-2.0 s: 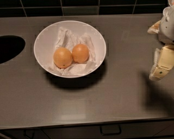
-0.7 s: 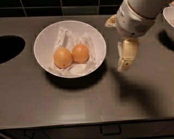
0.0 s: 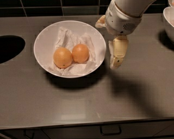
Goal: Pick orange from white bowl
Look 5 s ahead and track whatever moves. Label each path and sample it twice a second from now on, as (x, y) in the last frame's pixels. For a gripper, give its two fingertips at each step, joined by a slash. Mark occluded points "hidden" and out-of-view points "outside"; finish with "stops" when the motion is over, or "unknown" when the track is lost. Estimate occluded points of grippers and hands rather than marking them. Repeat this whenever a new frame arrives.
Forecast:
robot gripper: (96, 26)/(113, 68) (90, 27)/(108, 67) (84, 28)/(103, 65) (78, 29)/(99, 64) (74, 29)/(96, 63) (73, 33)/(93, 61) (73, 36)/(90, 60) (73, 37)/(89, 60) (73, 37)/(88, 59) (71, 38)/(86, 59) (72, 40)/(85, 58)

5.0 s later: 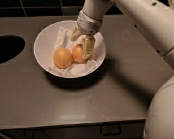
robot gripper: (72, 40)/(85, 58) (72, 41)/(85, 59) (73, 42)/(86, 60) (73, 43)/(86, 61) (71, 44)/(85, 62) (71, 45)/(84, 63) (71, 46)/(85, 63) (72, 47)/(85, 64) (73, 48)/(86, 65) (73, 49)/(86, 65) (73, 49)/(86, 66)

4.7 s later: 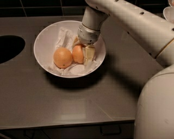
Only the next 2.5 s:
orange: (81, 54) (81, 55) (81, 55) (81, 54) (80, 51) (79, 47)
robot gripper: (73, 49)/(86, 66) (74, 50)/(86, 66) (74, 50)/(86, 66) (74, 49)/(85, 65) (73, 45)/(84, 61) (72, 40)/(84, 58)

